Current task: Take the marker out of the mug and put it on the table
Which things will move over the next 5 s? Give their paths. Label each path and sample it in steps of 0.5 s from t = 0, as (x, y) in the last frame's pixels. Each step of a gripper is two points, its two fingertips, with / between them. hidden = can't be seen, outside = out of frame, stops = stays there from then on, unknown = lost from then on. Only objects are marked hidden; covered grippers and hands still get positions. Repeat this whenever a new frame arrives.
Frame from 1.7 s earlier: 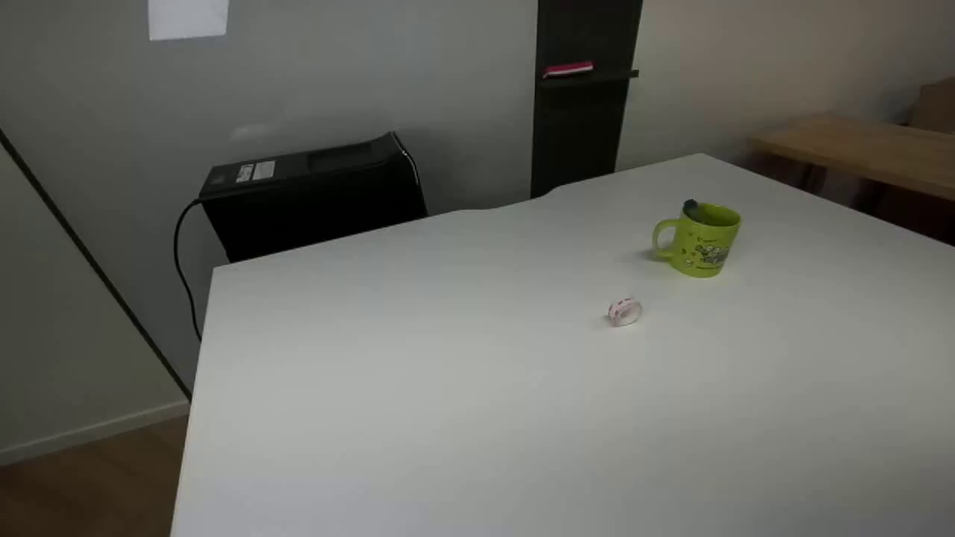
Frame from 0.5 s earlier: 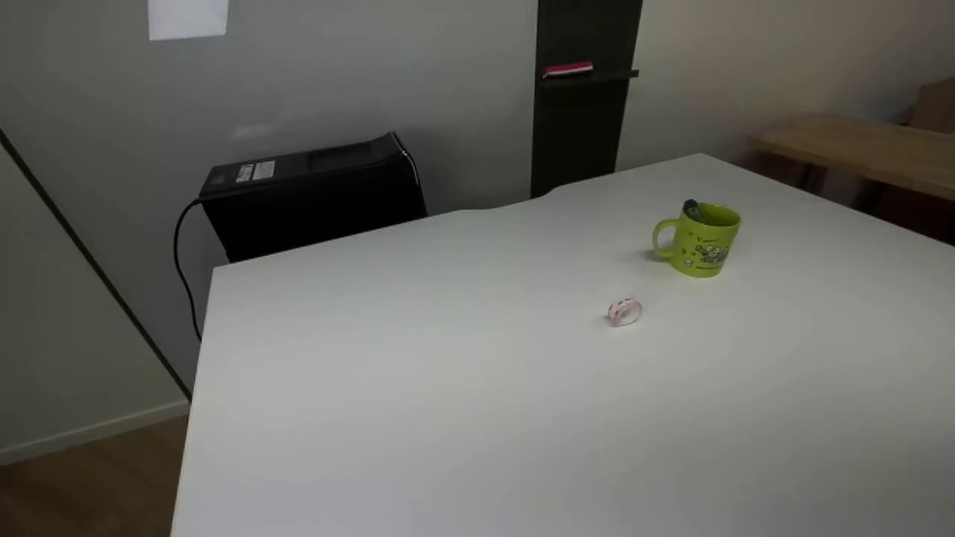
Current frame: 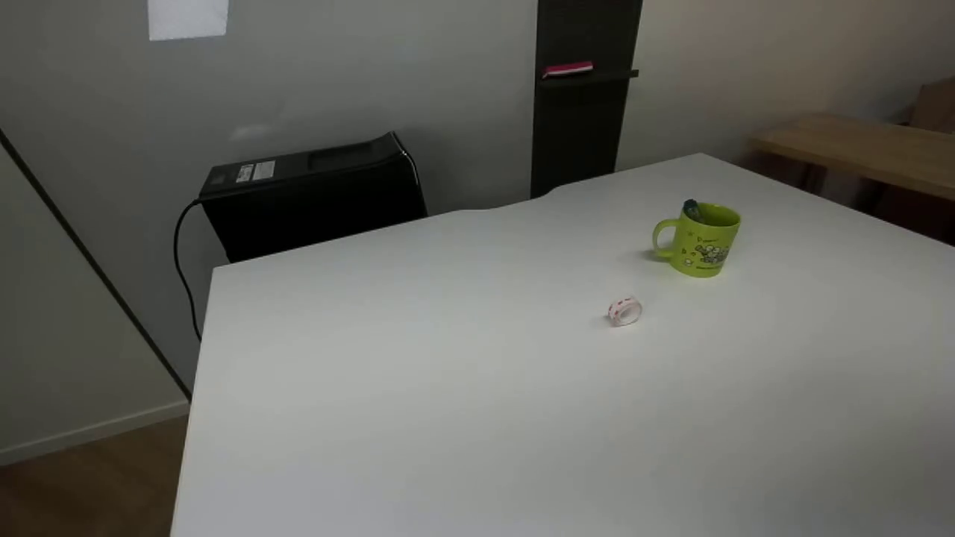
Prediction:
gripper: outside outside outside outside/(954, 39) (953, 56)/(952, 40) (939, 72)/(938, 66) (881, 94)/(877, 105) (842, 101)/(833, 111) (793, 118)/(781, 125) (741, 141)/(728, 146) (725, 147)/(710, 152)

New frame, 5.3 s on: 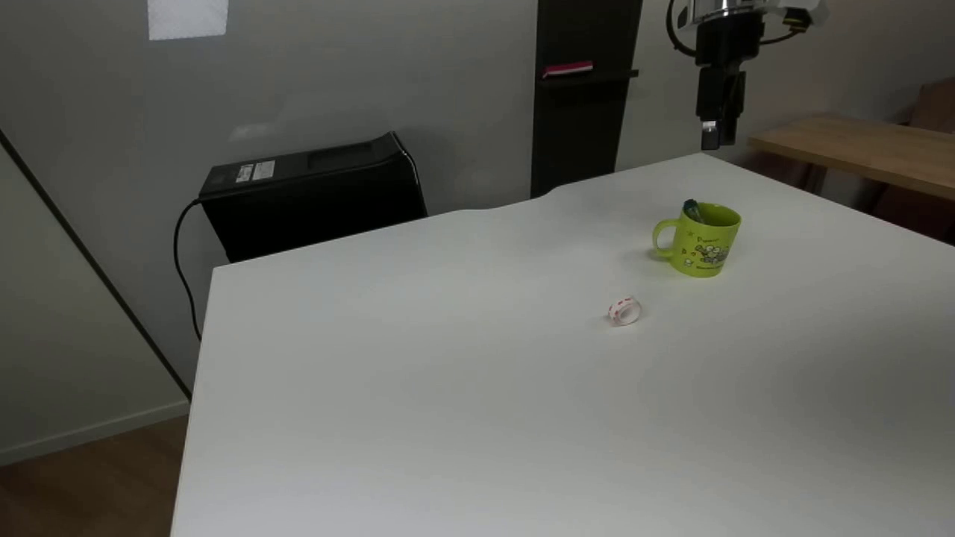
gripper: (725, 146)/(710, 151) (729, 149)/(716, 156) (729, 164)/(718, 174) (727, 185)/(718, 199) (711, 189)/(702, 206) (698, 190)/(686, 209) (694, 194)/(681, 213) (701, 191)/(687, 210) (706, 191)/(690, 210) (708, 204)/(700, 214) (714, 205)/(709, 211)

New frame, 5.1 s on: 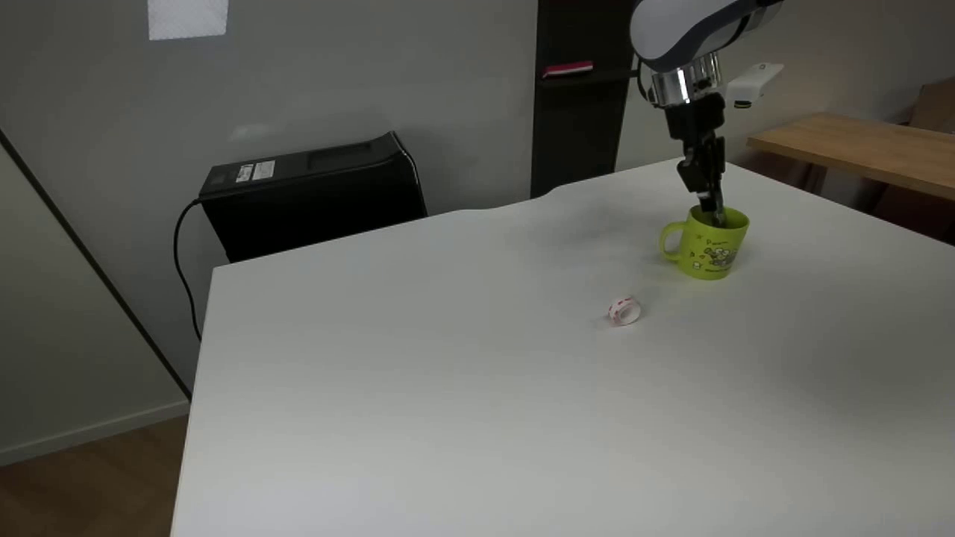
green-capped marker: (718, 228) (718, 213) (722, 187) (688, 169) (649, 153) (608, 156) (565, 182) (536, 207) (543, 241) (562, 276) (589, 292)
gripper: (714, 205)/(710, 211) (714, 190)/(709, 195) (719, 165)/(713, 170) (718, 143)/(713, 147) (677, 128)/(671, 133) (593, 122)/(586, 127) (550, 156)/(543, 160) (540, 195)/(534, 200) (553, 227)/(546, 232) (596, 285)/(588, 291) (627, 295)/(616, 302)

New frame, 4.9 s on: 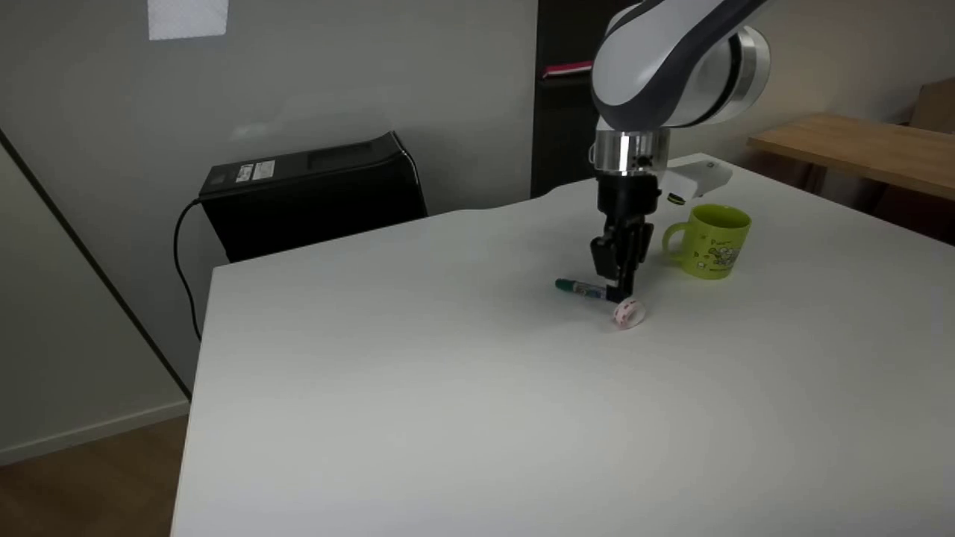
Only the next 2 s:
gripper: (623, 295)/(615, 301) (641, 286)/(618, 301) (653, 250)/(624, 268) (660, 219)/(616, 233) (660, 221)/(615, 237)

